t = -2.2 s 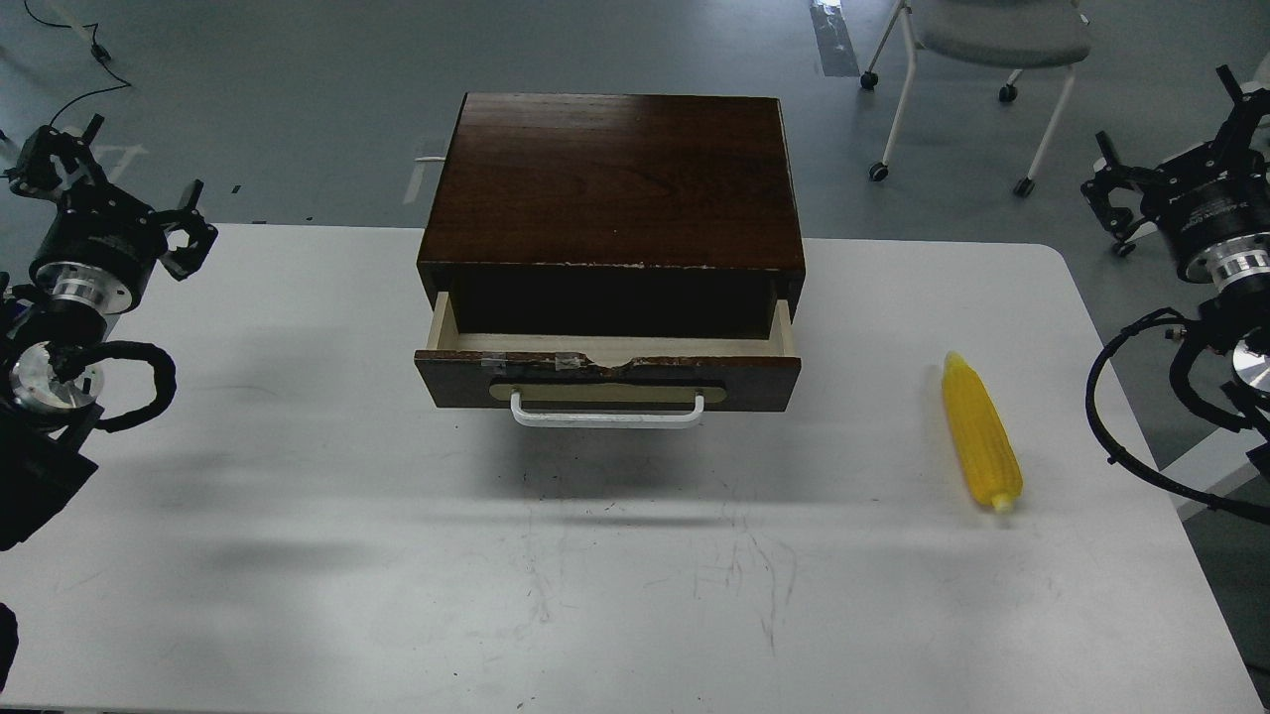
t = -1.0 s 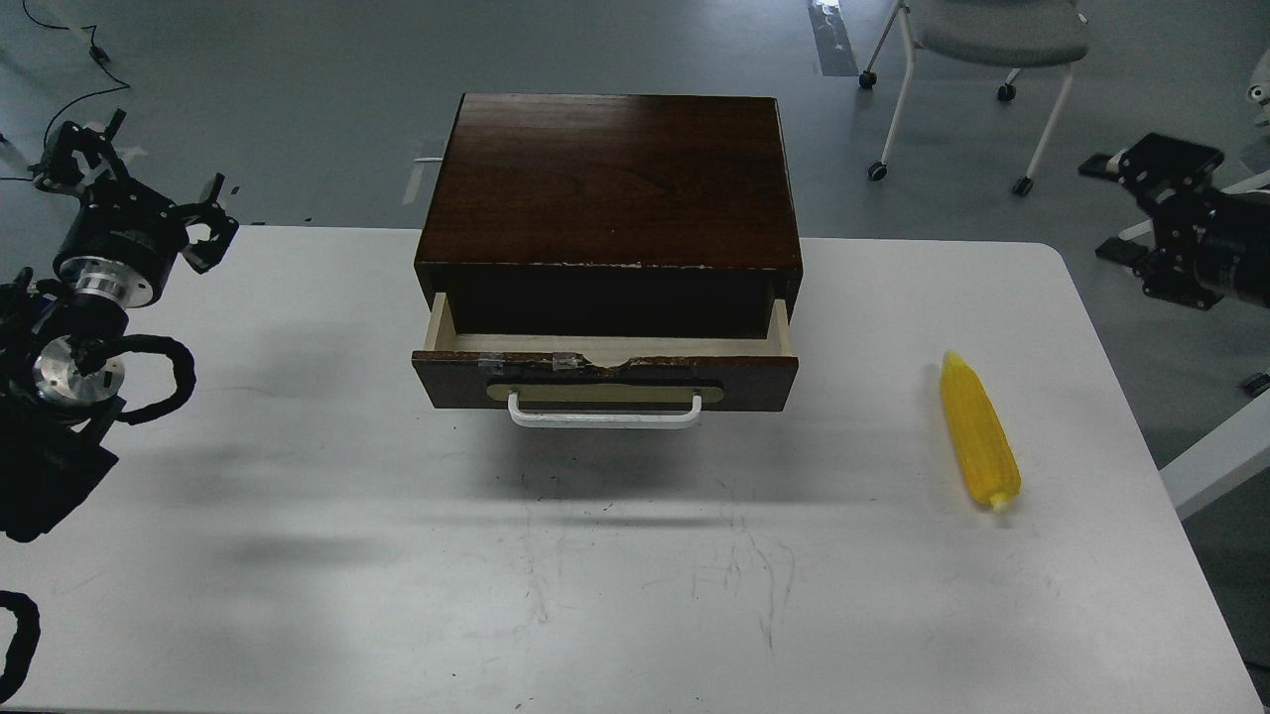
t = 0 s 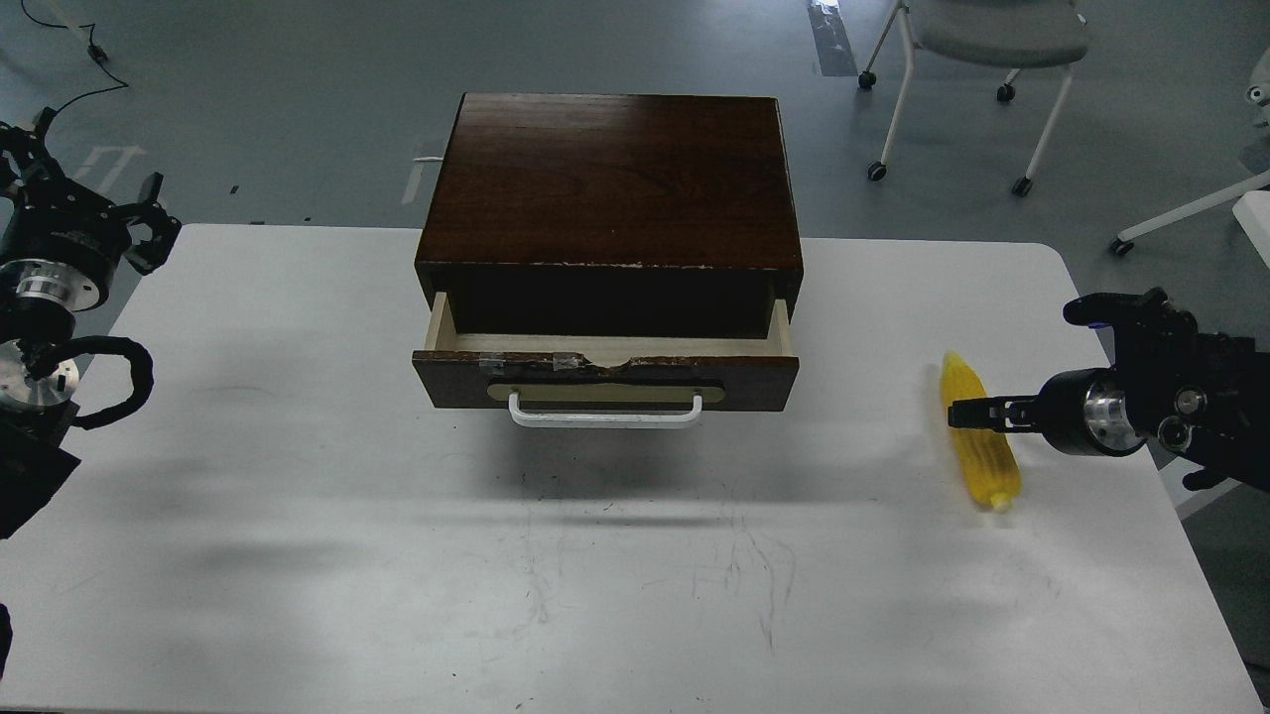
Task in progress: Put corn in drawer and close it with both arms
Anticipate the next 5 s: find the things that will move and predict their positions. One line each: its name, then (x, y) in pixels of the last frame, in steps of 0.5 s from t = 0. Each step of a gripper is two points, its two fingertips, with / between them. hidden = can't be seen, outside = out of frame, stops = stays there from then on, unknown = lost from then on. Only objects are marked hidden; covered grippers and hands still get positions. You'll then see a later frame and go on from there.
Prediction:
yellow corn cob: (980, 432) (1001, 355) (836, 212) (645, 210) (575, 300) (621, 295) (620, 307) (616, 330) stops
robot's left gripper: (32, 117)/(136, 173) (28, 116)/(132, 172) outside/(105, 144) (7, 82)/(115, 144) outside/(99, 145) outside/(104, 142) outside/(84, 91) outside outside (620, 339)/(620, 339) (613, 477)/(613, 477)
robot's right gripper: (963, 421)/(985, 422) (995, 314)/(995, 314) (849, 129)/(849, 129) (584, 282)/(584, 282) (592, 339)/(590, 298) (635, 336)/(639, 260) (573, 210)/(617, 112) outside outside outside/(1170, 66) outside/(1201, 88)

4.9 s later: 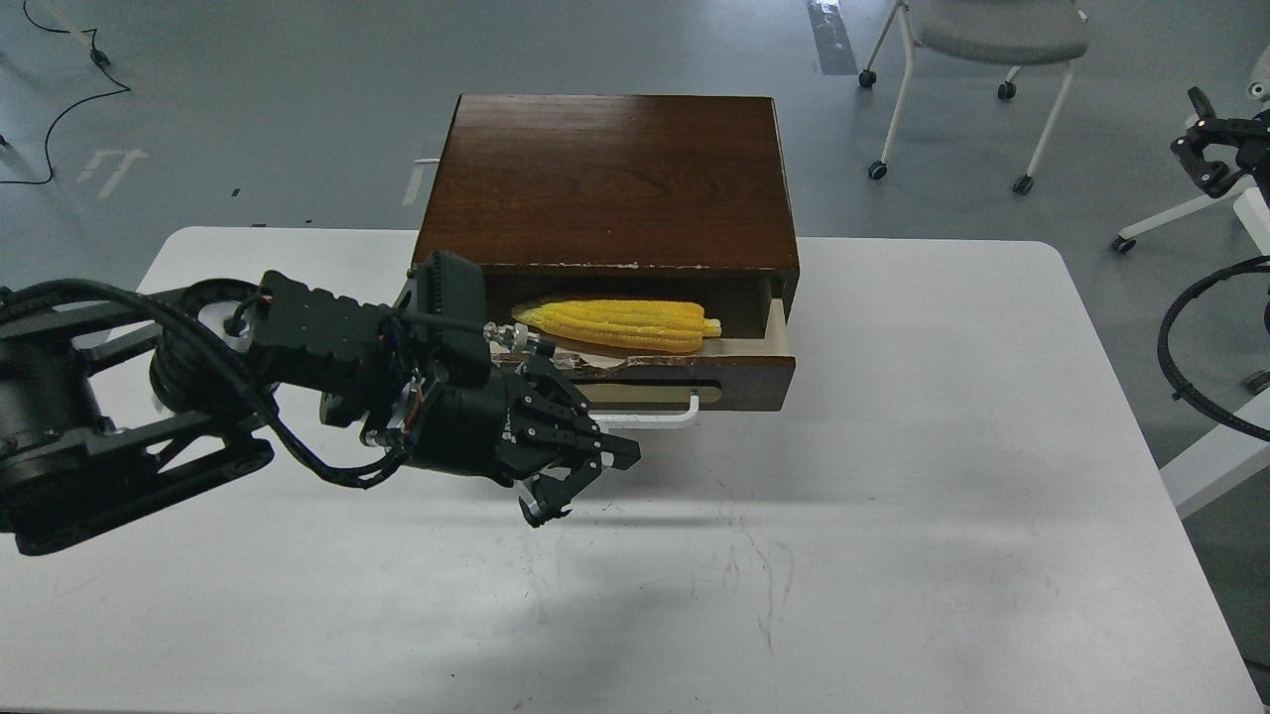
yellow corn cob: (619, 323) (619, 321) (618, 319) (617, 314) (614, 297) hidden hidden hidden hidden hidden hidden
wooden drawer with white handle: (605, 353) (605, 351) (605, 349) (605, 345) (604, 332) (603, 318) (604, 308) stops
robot's left gripper: (626, 461)/(626, 461) (589, 479)/(589, 479) (594, 437)/(594, 437) (582, 408)/(582, 408) (559, 381)/(559, 381) (538, 356)/(538, 356) (539, 345)/(539, 345) (533, 335)/(533, 335) (546, 340)/(538, 325) (611, 249)/(564, 227) outside
robot's right gripper: outside/(1202, 87) outside/(1199, 110) outside/(1209, 103) outside/(1201, 104) outside/(1202, 104) outside/(1201, 104) outside/(1204, 99) outside/(1212, 105) outside/(1204, 107) outside/(1209, 119) outside/(1221, 123)

